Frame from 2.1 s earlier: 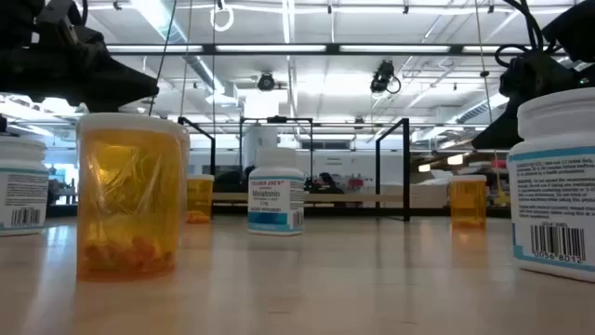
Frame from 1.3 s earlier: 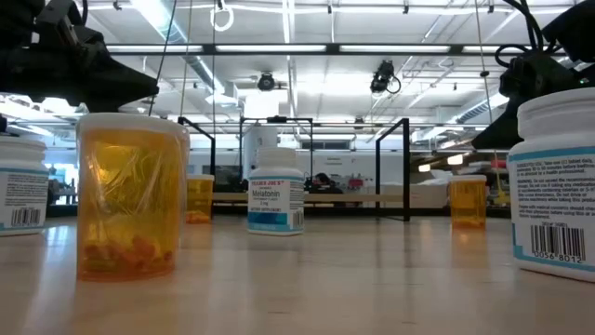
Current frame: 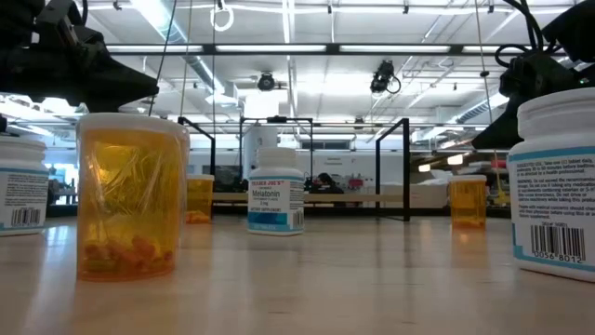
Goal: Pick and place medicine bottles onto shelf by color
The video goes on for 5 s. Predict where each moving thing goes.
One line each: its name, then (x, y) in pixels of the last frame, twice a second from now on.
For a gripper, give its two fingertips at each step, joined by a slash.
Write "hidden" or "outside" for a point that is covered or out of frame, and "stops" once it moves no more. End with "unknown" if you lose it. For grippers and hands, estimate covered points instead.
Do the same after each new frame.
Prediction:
robot's left gripper: (159, 92)/(157, 86) (159, 92)/(157, 86) (161, 80)/(159, 70) (167, 43)/(156, 17) (197, 60)/(193, 43) (203, 145)/(198, 142) (203, 153)/(198, 155) (199, 181)/(190, 185) (200, 181)/(191, 186) (191, 173)/(183, 176) (196, 134)/(192, 127)
robot's right gripper: (474, 147)/(474, 147) (474, 147)/(474, 147) (471, 143)/(471, 143) (450, 89)/(450, 89) (443, 80)/(443, 80) (430, 64)/(430, 65) (426, 67)/(427, 81) (426, 71)/(427, 86) (414, 78)/(418, 92) (398, 113)/(409, 117) (451, 154)/(457, 154)

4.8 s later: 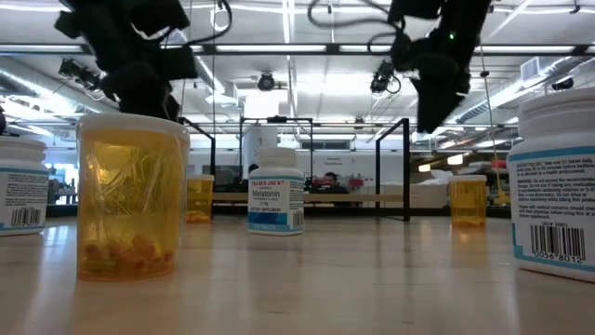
amber pill bottle: (468, 201) (468, 201) (468, 201) (468, 201) (468, 201) (468, 201) (468, 201) (468, 201) (431, 162) (360, 119) (336, 121)
robot's left gripper: (187, 152)/(180, 148) (232, 82)/(232, 67) (239, 68)/(240, 50) (238, 69)/(240, 52) (238, 71)/(238, 54) (237, 73)/(237, 56) (236, 73)/(237, 56) (236, 74)/(237, 57) (236, 74)/(237, 57) (236, 74)/(236, 58) (234, 78)/(234, 63)
robot's right gripper: (421, 133)/(430, 134) (451, 152)/(459, 155) (450, 173)/(461, 176) (460, 181)/(471, 183) (457, 180)/(467, 183) (457, 181)/(465, 183) (465, 195)/(473, 195) (465, 195)/(471, 195) (432, 162)/(439, 167) (354, 106)/(356, 114) (327, 115)/(329, 116)

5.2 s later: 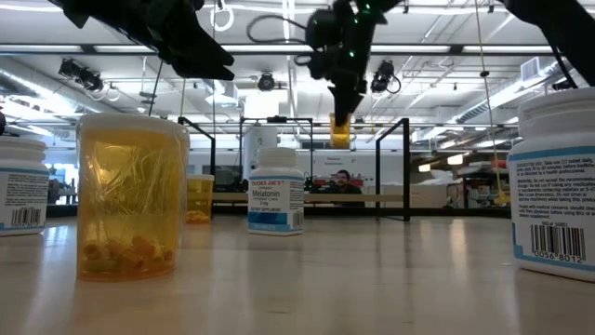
amber pill bottle: (340, 130) (352, 145) (355, 162) (351, 167) (347, 167) (344, 167) (342, 168) (349, 171) (359, 176) stops
robot's left gripper: (234, 78)/(234, 63) (234, 78)/(234, 63) (237, 73)/(237, 58) (237, 72)/(237, 56) (237, 72)/(237, 57) (239, 67)/(240, 52) (239, 68)/(239, 51) (239, 63)/(237, 43) stops
robot's right gripper: (338, 126)/(342, 126) (347, 142)/(353, 144) (351, 159)/(356, 159) (347, 163)/(352, 163) (344, 162)/(346, 162) (344, 163)/(345, 160) (338, 160)/(339, 158) (348, 167)/(351, 166) (351, 168)/(356, 168) (351, 167)/(357, 168) (347, 167)/(351, 167)

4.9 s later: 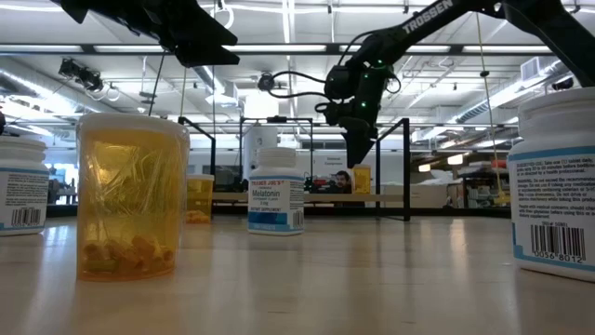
white melatonin bottle: (276, 192) (276, 192) (276, 192) (276, 192) (276, 192) (276, 192) (276, 192) (286, 178) (303, 155) (327, 149) (360, 168)
robot's left gripper: (239, 62)/(237, 43) (239, 63)/(237, 45) (228, 79)/(223, 66) (218, 68)/(215, 50) (216, 71)/(212, 54) (215, 72)/(211, 55) stops
robot's right gripper: (348, 167)/(353, 168) (328, 133)/(334, 136) (322, 109)/(321, 119) (282, 75)/(286, 89) (275, 113)/(282, 132) (277, 151)/(285, 162) (267, 152)/(277, 163) (265, 163)/(273, 170) (284, 167)/(288, 170) (326, 117)/(334, 119) (351, 159)/(362, 158)

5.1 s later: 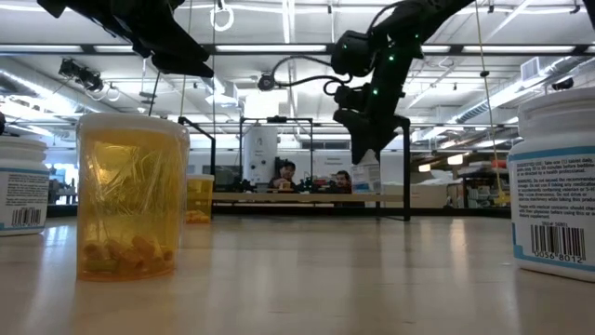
white melatonin bottle: (366, 172) (366, 172) (364, 170) (358, 162) (364, 161) (370, 171) (367, 171) (363, 171) (359, 171) (355, 171) (352, 171)
robot's right gripper: (355, 164)/(366, 162) (354, 165)/(368, 164) (354, 165)/(369, 163) (342, 147)/(358, 146) (356, 153)/(372, 150) (358, 167)/(374, 163) (352, 165)/(369, 163) (341, 161)/(360, 162) (338, 160)/(357, 162) (341, 164)/(357, 161) (344, 167)/(357, 160)

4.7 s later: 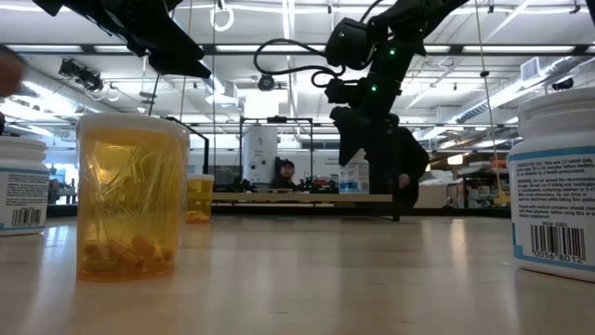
white melatonin bottle: (353, 171) (351, 171) (360, 171) (361, 171) (362, 170) (360, 170) (361, 170) (363, 170) (366, 170) (372, 170) (379, 170)
robot's right gripper: (343, 166)/(360, 161) (353, 170)/(363, 161) (341, 160)/(360, 160) (347, 162)/(358, 160) (347, 162)/(356, 159) (343, 161)/(357, 158) (345, 162)/(357, 155) (348, 163)/(362, 159) (349, 163)/(365, 159) (354, 163)/(364, 160) (356, 163)/(363, 159)

